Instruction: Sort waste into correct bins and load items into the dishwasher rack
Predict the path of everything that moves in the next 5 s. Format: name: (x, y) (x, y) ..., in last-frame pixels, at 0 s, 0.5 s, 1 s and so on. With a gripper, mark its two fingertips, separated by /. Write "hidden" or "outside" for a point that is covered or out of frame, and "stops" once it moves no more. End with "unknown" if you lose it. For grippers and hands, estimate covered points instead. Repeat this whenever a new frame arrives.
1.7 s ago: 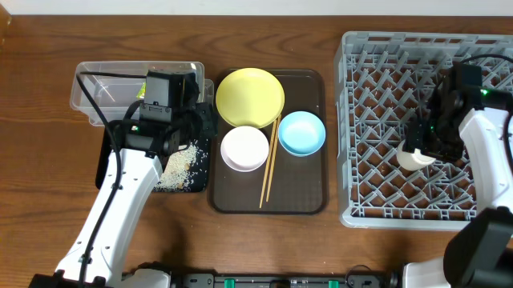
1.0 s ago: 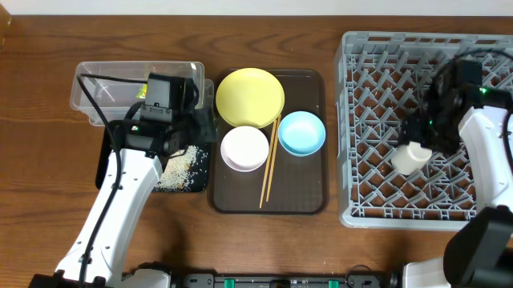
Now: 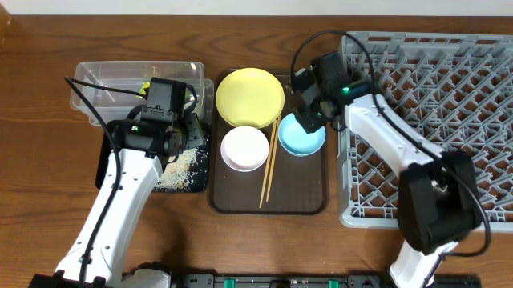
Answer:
blue bowl: (301, 134) (298, 133) (318, 107) (366, 54) (375, 52) (384, 51) (388, 52) (376, 62) (363, 72) hidden (362, 82)
robot's left gripper: (173, 137)/(195, 130) (172, 137)/(195, 130) (172, 137)/(195, 130) (172, 137)/(195, 130) (172, 137)/(195, 130) (172, 137)/(195, 130) (172, 138)/(195, 132) (172, 138)/(195, 132) (172, 139)/(195, 132) (171, 140)/(194, 133) (137, 159)/(162, 143)
robot's right gripper: (298, 120)/(315, 108) (310, 122)/(310, 122) (333, 88)/(333, 88) (415, 32)/(415, 32) (410, 49)/(410, 49) (419, 43)/(419, 43) (406, 47)/(406, 47) (395, 52)/(395, 52) (366, 83)/(377, 80) (311, 79)/(335, 73) (260, 132)/(275, 126)

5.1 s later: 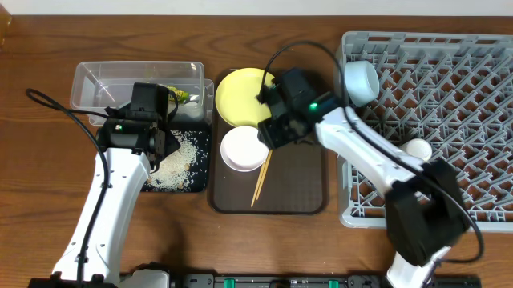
pink bowl: (244, 149) (255, 152) (328, 87) (414, 39) (433, 49) (433, 57) (418, 62) (402, 76) hidden (402, 78) (402, 78)
wooden chopstick: (264, 164) (276, 164) stops
robot's right gripper: (260, 140)/(274, 134) (274, 144)/(274, 144) (351, 77)/(351, 77) (453, 27)/(453, 27) (454, 44)/(454, 44) (453, 50)/(453, 50) (431, 65)/(435, 64) (401, 80)/(421, 77) (311, 100)/(330, 96) (275, 141)/(292, 140) (278, 149)/(295, 149)

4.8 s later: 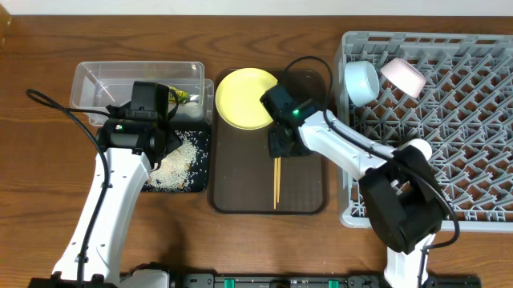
wooden chopstick: (279, 159) (279, 159) (281, 159) (287, 160) (298, 152) (337, 129) (362, 147) (360, 153) (359, 159) stops
robot's right gripper: (276, 150)/(293, 149) (277, 150)/(294, 149) (279, 154)/(296, 153) (283, 153)/(295, 153) (292, 155)/(292, 155) (339, 123)/(339, 123) (361, 136)/(361, 136) (354, 135)/(364, 135) (307, 113)/(321, 111) (272, 156)/(283, 153) (284, 159)/(284, 159)

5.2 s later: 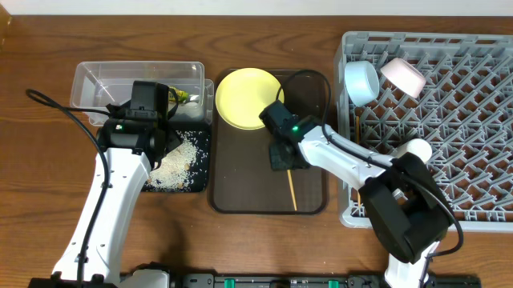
wooden chopstick: (288, 166) (345, 137) (355, 147) (355, 157) stops
yellow plate: (250, 98) (250, 98) (250, 98) (250, 98) (250, 98) (252, 100) (258, 118) (290, 111) (363, 101) (403, 122) (393, 133)
robot's right gripper: (288, 160)/(288, 160) (344, 122)/(344, 122) (361, 138)/(365, 138) (339, 101)/(351, 102) (281, 97)/(293, 94) (276, 108)/(286, 107) (290, 117)/(290, 117) (321, 95)/(321, 95) (419, 89)/(419, 89) (449, 107)/(449, 107) (402, 108)/(427, 105)

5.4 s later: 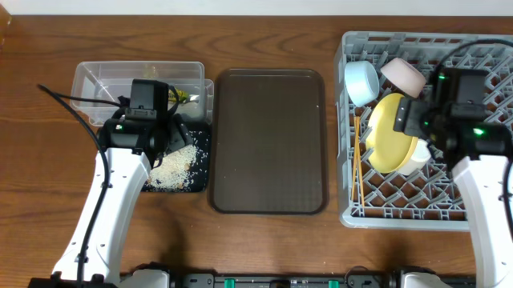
robot's left gripper: (143, 151)/(180, 136) (153, 167)/(191, 160) (143, 166)/(187, 161) (143, 166)/(187, 161) (143, 166)/(187, 161) (143, 166)/(188, 161) (143, 166)/(188, 161) (143, 166)/(188, 161) (143, 166)/(188, 161) (139, 174)/(182, 168) (144, 167)/(184, 163)
robot's right gripper: (401, 111)/(443, 119) (393, 131)/(437, 141) (395, 164)/(440, 173) (391, 180)/(436, 190) (396, 170)/(443, 178) (388, 160)/(437, 160) (376, 164)/(421, 162) stops

